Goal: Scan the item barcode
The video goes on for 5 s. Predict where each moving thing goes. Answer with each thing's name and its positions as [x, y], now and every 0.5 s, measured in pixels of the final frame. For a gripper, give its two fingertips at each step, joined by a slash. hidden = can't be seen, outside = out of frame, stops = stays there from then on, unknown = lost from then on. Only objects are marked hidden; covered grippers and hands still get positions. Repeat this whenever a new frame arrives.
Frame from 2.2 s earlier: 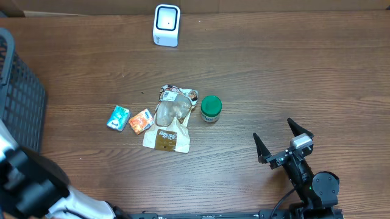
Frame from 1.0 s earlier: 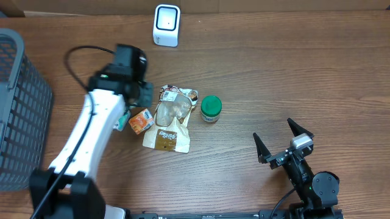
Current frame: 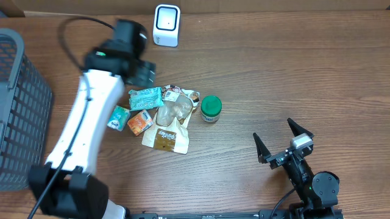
gray plastic basket: [23, 109] [21, 109] [20, 109] [19, 109] [18, 109] [18, 109] [15, 109] [12, 110] stops
robot's left gripper: [111, 68]/[142, 73] [26, 78]/[60, 73] [18, 82]/[50, 75] [67, 77]/[102, 74] [102, 84]/[136, 81] [119, 88]/[151, 79] [95, 78]/[129, 74] [59, 81]/[91, 72] stops

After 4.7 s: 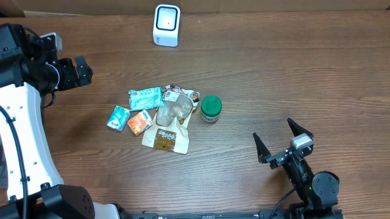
robot's right gripper: [256, 134]/[286, 120] [256, 134]/[286, 120] [257, 132]/[288, 119] [258, 102]/[289, 91] [246, 88]/[274, 82] [213, 95]/[238, 87] [205, 101]/[229, 93] [200, 105]/[223, 98] [197, 99]/[221, 90] [195, 104]/[218, 94] [194, 111]/[214, 99]

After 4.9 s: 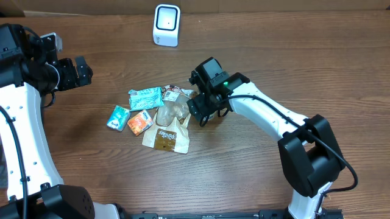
green-lidded jar: [208, 108] [210, 106] [208, 108] [200, 100] [200, 88] [201, 71] [206, 70] [212, 81] [219, 93] [222, 98] [222, 98]
robot's right gripper: [193, 112]/[213, 100] [202, 109]/[215, 101] [203, 111]/[215, 103] [194, 99]/[203, 92] [202, 96]/[206, 86] [195, 65]/[205, 53] [210, 83]/[217, 70] [215, 101]/[220, 88] [208, 96]/[223, 75] [209, 98]/[231, 84] [214, 101]/[234, 88]

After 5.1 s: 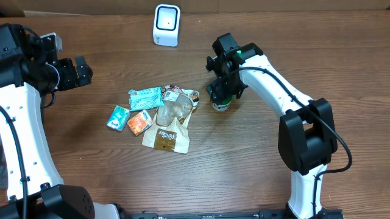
green-lidded jar: [222, 98] [222, 99] [188, 89] [180, 77] [186, 75] [178, 19] [175, 13] [172, 7] [177, 5] [208, 33] [257, 83]
robot's right gripper: [214, 100]/[233, 89] [216, 100]/[229, 92] [185, 81]/[196, 77] [182, 72]/[187, 73] [186, 69]/[197, 70] [173, 22]/[189, 13] [168, 14]/outside [171, 13]/outside [174, 15]/[184, 1] [204, 35]/[223, 24] [252, 80]/[269, 80]

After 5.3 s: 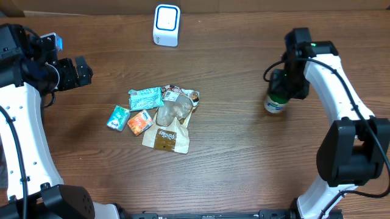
green-lidded jar: [277, 99] [294, 97] stops
beige and brown snack pouch: [171, 120] [171, 120] [171, 120] [171, 120] [171, 120] [171, 120] [165, 119] [171, 119] [180, 117] [185, 119] [187, 124]
robot's right gripper: [271, 93]/[288, 96] [287, 93]/[305, 99] [280, 77]/[308, 88] [224, 76]/[249, 82] [187, 108]/[207, 113] [176, 119]/[193, 124] [169, 126]/[175, 128] [179, 128]/[179, 128] [191, 121]/[191, 121] [190, 121]/[194, 119] [196, 113]/[215, 111]

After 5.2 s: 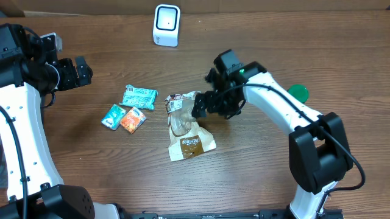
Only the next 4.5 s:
beige and brown snack pouch: [188, 126] [184, 124] [179, 123] [182, 117] [190, 107] [197, 103] [197, 92] [195, 49] [192, 35] [190, 20]
robot's right gripper: [194, 116]/[217, 114] [181, 132]/[196, 132] [182, 131]/[185, 132] [184, 127]/[186, 127] [193, 120]/[193, 120] [199, 117]/[199, 117] [200, 113]/[200, 113] [190, 46]/[190, 46] [192, 7]/[192, 7] [201, 19]/[201, 19]

